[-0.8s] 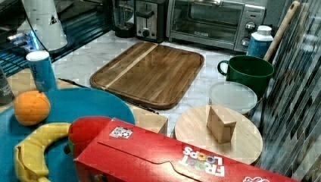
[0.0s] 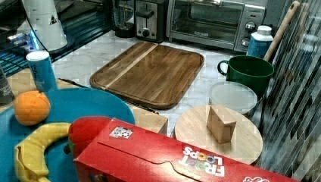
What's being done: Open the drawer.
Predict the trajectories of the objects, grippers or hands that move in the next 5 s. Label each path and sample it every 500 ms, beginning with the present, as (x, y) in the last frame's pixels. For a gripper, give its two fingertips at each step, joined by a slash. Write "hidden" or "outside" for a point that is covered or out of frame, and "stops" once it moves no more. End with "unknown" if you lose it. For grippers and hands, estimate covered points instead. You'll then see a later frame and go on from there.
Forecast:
wooden drawer with black handle: (83, 126) (83, 126) (83, 126) (83, 126) (83, 126) (83, 126) (83, 126) (83, 126) (83, 126) (90, 120) (99, 111)
black robot gripper: outside outside (119, 30)/(142, 26) (121, 41)/(143, 35) (124, 59)/(145, 51) (124, 75)/(144, 66) (116, 83)/(137, 77) (108, 91)/(130, 88) (99, 99)/(122, 99) (107, 94)/(131, 92) (117, 86)/(140, 84)

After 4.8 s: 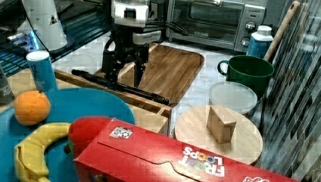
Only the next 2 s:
wooden drawer with black handle: (94, 116) (107, 104) (120, 92) (125, 87) (125, 87)
black robot gripper: (111, 91)/(136, 88) (125, 79)/(146, 78) (139, 68)/(155, 67) (144, 63)/(160, 63) (144, 63)/(161, 63)

